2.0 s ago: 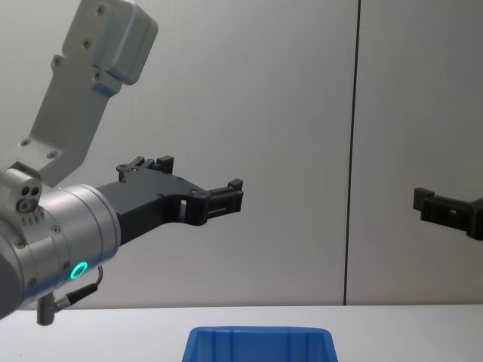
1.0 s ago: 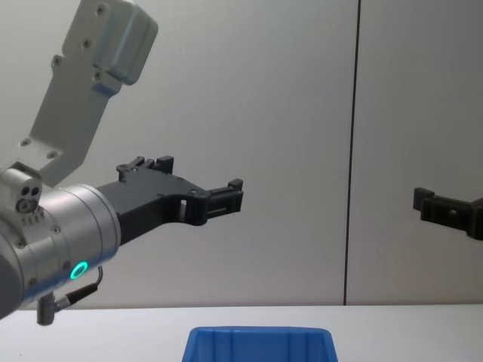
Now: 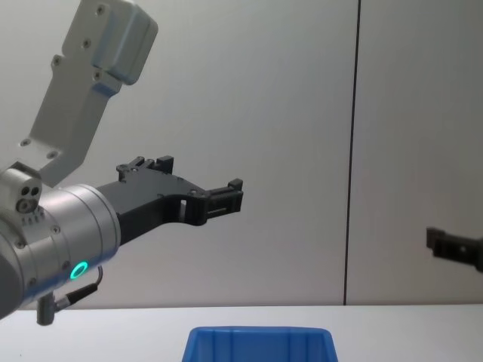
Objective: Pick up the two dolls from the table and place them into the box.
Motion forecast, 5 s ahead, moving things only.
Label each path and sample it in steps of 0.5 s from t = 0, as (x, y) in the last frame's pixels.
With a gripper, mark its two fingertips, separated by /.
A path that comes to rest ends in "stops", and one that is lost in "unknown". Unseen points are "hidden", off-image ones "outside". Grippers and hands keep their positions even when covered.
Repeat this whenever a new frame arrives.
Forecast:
blue toy: hidden hidden hidden hidden hidden hidden hidden hidden (396, 316) (309, 306) hidden
right gripper: (432, 238)/(481, 225) (460, 311)/(481, 301) outside outside outside outside outside outside (375, 324)/(407, 313) (286, 317)/(319, 303) (259, 326)/(307, 303)

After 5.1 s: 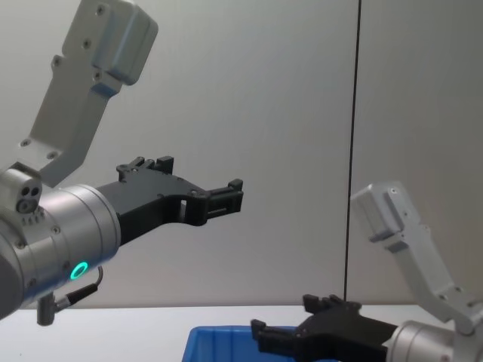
right gripper: (257, 329)/(309, 303) (312, 342)/(372, 318) (379, 360)/(442, 360) outside outside outside outside (337, 330)/(373, 319) (271, 305)/(319, 289) (282, 301)/(342, 284) (335, 305)/(399, 293)

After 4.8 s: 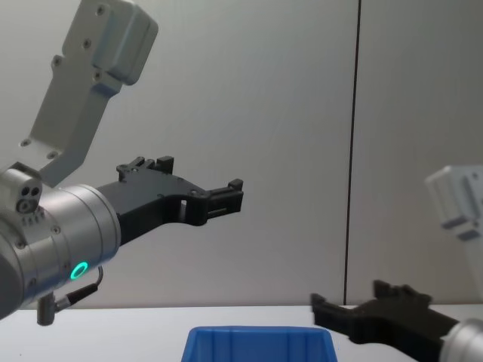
left gripper: (237, 188)/(168, 164) (235, 191)/(165, 167) (201, 225)/(128, 211) (166, 281)/(90, 274) (134, 341)/(56, 338) outside outside outside outside outside (136, 314)/(103, 315)
right gripper: (316, 302)/(379, 289) (363, 310)/(429, 299) (375, 312)/(443, 302) (382, 313)/(450, 303) stops

